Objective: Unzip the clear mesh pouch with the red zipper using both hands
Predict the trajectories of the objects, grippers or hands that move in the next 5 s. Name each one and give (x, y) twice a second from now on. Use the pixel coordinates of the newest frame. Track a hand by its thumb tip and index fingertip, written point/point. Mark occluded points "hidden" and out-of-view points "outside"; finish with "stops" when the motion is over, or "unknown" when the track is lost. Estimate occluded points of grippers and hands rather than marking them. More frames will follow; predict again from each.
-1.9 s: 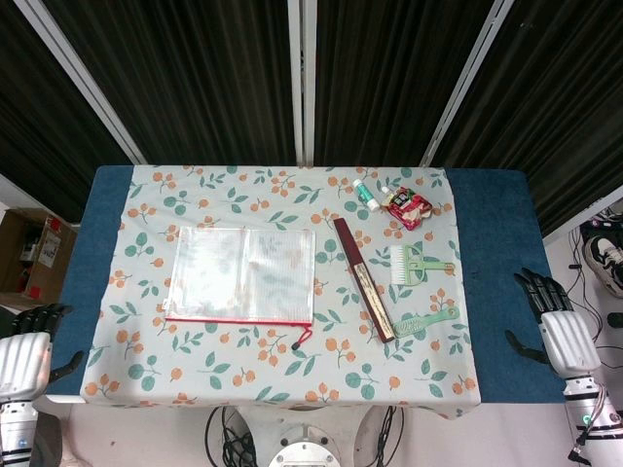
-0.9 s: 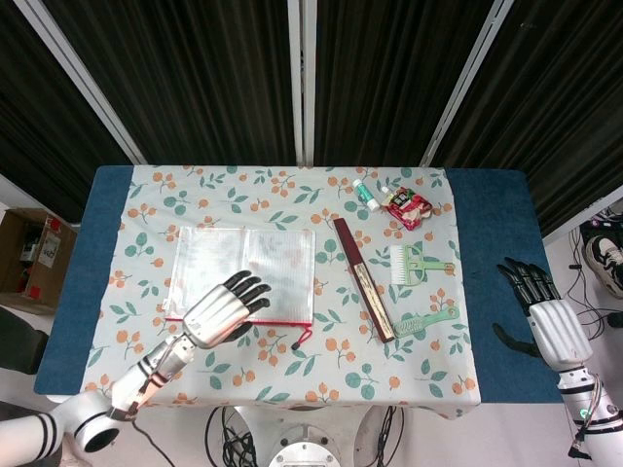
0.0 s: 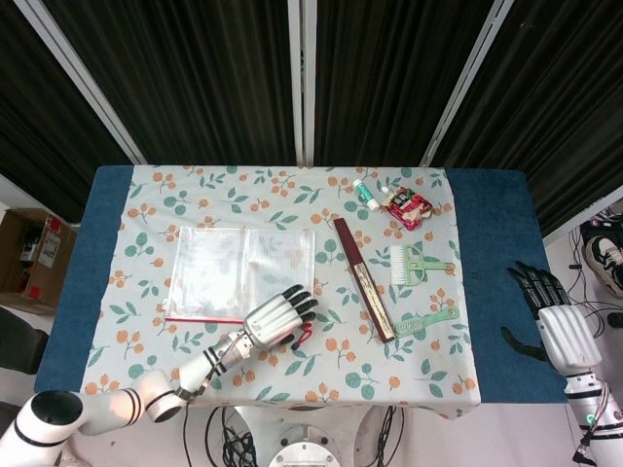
clear mesh pouch with red zipper: (243, 275) (243, 275) (243, 275) (243, 275) (243, 275) (243, 275) (243, 275) (239, 273) (236, 272) (232, 272) (231, 272)
left robot hand: (293, 337)/(315, 316) (300, 341)/(320, 321) (305, 345)/(326, 324) (308, 345)/(329, 329) (311, 342)/(328, 332) (311, 342)/(327, 333) (309, 337)/(323, 324) (295, 316)/(302, 305) (287, 305)/(288, 295) (279, 300)/(280, 291) (275, 297)/(274, 290)
right robot hand: (502, 328)/(508, 269) (505, 328)/(512, 269) (506, 328)/(514, 269) (508, 328)/(517, 269) (509, 328)/(519, 269) (510, 327)/(521, 268) (504, 325)/(513, 265) (441, 308)/(428, 251) (357, 293)/(334, 253) (299, 291)/(280, 269) (288, 294)/(279, 280)

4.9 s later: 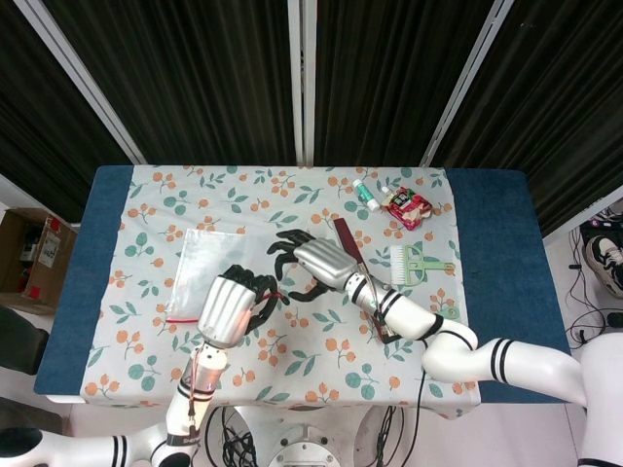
clear mesh pouch with red zipper: (231, 272) (231, 272) (233, 269) (237, 267) (249, 269) (261, 267) (278, 264) (302, 262) (313, 265) (301, 281) (305, 288)
left robot hand: (275, 298)/(274, 290) (272, 296)/(271, 288) (260, 293)/(258, 286) (250, 291)/(247, 284) (247, 292)/(244, 285) (250, 293)/(246, 288) (244, 298)/(240, 292) (230, 305)/(227, 298) (216, 302)/(213, 295) (199, 291)/(195, 265) (184, 291)/(175, 247)
right robot hand: (290, 294)/(279, 278) (279, 297)/(278, 286) (279, 289)/(278, 281) (281, 282)/(279, 276) (288, 279)/(288, 273) (295, 276)/(295, 270) (311, 272)/(311, 266) (341, 270)/(341, 262) (359, 271)/(360, 263) (343, 302)/(343, 296) (355, 330)/(353, 325)

